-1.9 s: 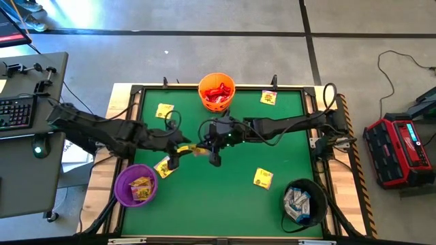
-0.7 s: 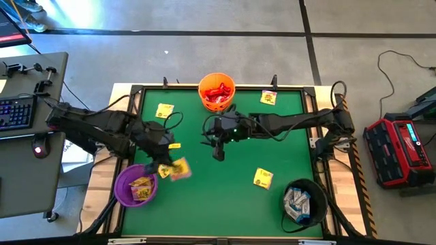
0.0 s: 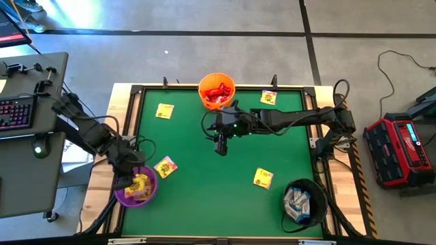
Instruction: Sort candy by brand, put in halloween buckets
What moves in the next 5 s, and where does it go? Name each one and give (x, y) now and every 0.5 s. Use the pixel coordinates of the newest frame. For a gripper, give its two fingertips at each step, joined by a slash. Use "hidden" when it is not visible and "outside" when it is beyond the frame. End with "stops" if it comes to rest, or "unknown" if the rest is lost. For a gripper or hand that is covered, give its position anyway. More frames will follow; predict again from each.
yellow and pink candy packet: (268, 97) (268, 97) (268, 97) (268, 97) hidden hidden hidden hidden (264, 116) stops
robot's left gripper: (132, 182)/(132, 182) (133, 183)/(133, 184) (137, 182)/(137, 186) (164, 160)/(164, 164) (177, 148)/(177, 150) (179, 141)/(179, 143) (181, 135)/(182, 137) (185, 122)/(185, 124) (185, 123)/(186, 124) (185, 125)/(185, 127) (188, 127)/(189, 129)
robot's right gripper: (206, 137)/(207, 130) (206, 136)/(207, 129) (212, 123)/(215, 116) (243, 98)/(251, 92) (258, 98)/(266, 95) (260, 100)/(267, 99) (263, 102)/(263, 102) (257, 103)/(257, 103) (254, 110)/(255, 110) (258, 110)/(268, 107) (259, 111)/(263, 111)

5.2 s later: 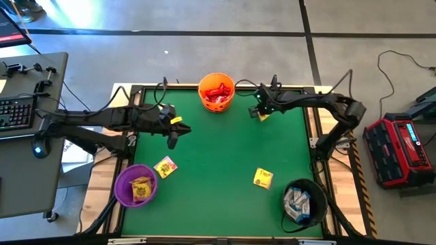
yellow and pink candy packet: (263, 114) (242, 113) (232, 114) (232, 116) (231, 118) (230, 118) (211, 125) (158, 167) (144, 180) (139, 189) (138, 195)
robot's left gripper: (190, 128)/(190, 130) (196, 126)/(197, 127) (215, 119)/(217, 124) (226, 119)/(228, 125) (229, 115)/(230, 122) (230, 122)/(230, 122) (208, 129)/(208, 129) (155, 168)/(155, 168) (136, 174)/(136, 174) (134, 181)/(134, 181) (129, 191)/(130, 192)
robot's right gripper: (260, 110)/(261, 110) (242, 108)/(242, 108) (232, 107)/(232, 107) (232, 109)/(232, 109) (232, 113)/(232, 113) (231, 115)/(232, 113) (231, 114)/(234, 107) (229, 116)/(233, 110) stops

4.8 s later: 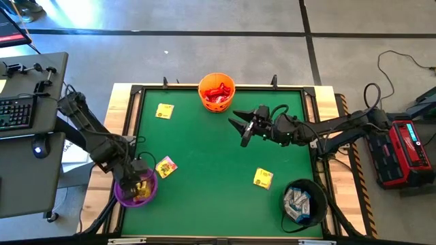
yellow and pink candy packet: (166, 167) (166, 167) (166, 167) (166, 167) (166, 167) (165, 167) (165, 167) (164, 167) (163, 167) (147, 178) (138, 187)
robot's left gripper: (133, 187)/(133, 187) (131, 192)/(131, 197) (154, 161)/(155, 165) (173, 153)/(174, 159) (172, 158)/(173, 163) (172, 155)/(174, 165) (170, 159)/(173, 167) (171, 161)/(171, 162) (171, 159)/(171, 159) (143, 166)/(143, 166) (140, 178)/(140, 178)

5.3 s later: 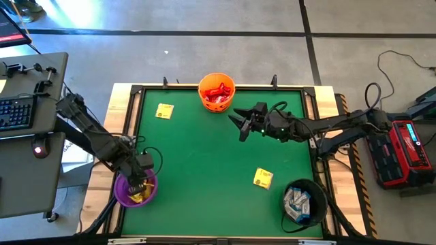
yellow candy packet: (263, 178) (263, 178) (263, 178) (263, 178) (263, 179) (258, 173) (235, 143) (227, 127) (228, 123) (228, 120) (222, 122)
robot's left gripper: (144, 178)/(144, 178) (145, 181)/(146, 185) (148, 170)/(149, 176) (158, 164)/(158, 169) (158, 164)/(158, 169) (163, 153)/(164, 158) (187, 137)/(189, 143) (211, 126)/(215, 135) (225, 125)/(229, 133) (228, 127)/(229, 127) (225, 127)/(225, 127)
robot's right gripper: (229, 116)/(233, 110) (227, 123)/(231, 117) (239, 151)/(244, 143) (251, 176)/(255, 165) (257, 177)/(262, 170) (256, 172)/(257, 171) (226, 141)/(227, 141) (231, 118)/(231, 118) (231, 117)/(231, 117) (230, 117)/(231, 117) (227, 121)/(231, 117)

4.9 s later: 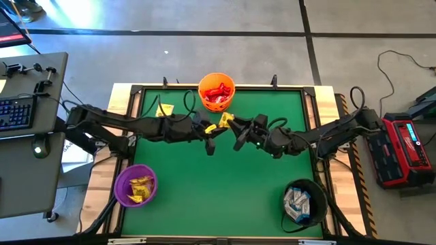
yellow candy packet: (226, 120) (206, 130) (168, 157) (144, 177) (139, 185) (141, 189) stops
robot's left gripper: (227, 127)/(227, 127) (207, 134)/(207, 134) (164, 165)/(164, 165) (131, 180)/(131, 180) (128, 185)/(127, 189) (141, 169)/(141, 174) (155, 132)/(158, 136) (160, 123)/(165, 127) (157, 114)/(164, 119) stops
robot's right gripper: (228, 120)/(231, 117) (226, 122)/(231, 117) (223, 124)/(227, 118) (221, 129)/(225, 123) (221, 130)/(225, 124) (221, 131)/(225, 124) (221, 129)/(225, 123) (221, 128)/(225, 122) (221, 125)/(226, 119) stops

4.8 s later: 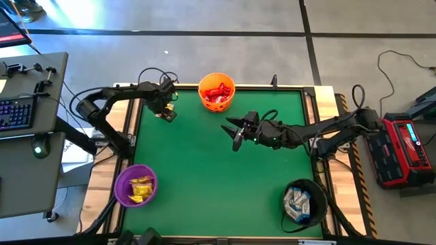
yellow candy packet: (164, 111) (164, 111) (164, 114) (165, 117) (158, 124) (145, 134) (135, 145) (135, 160) (134, 175) (138, 178) (141, 183)
robot's left gripper: (159, 113)/(165, 117) (163, 116)/(163, 116) (162, 116)/(162, 116) (161, 118)/(161, 118) (153, 130)/(153, 130) (132, 141)/(132, 141) (127, 146)/(127, 146) (121, 162)/(121, 162) (124, 174)/(124, 174) (130, 176)/(130, 176) (134, 181)/(134, 181)

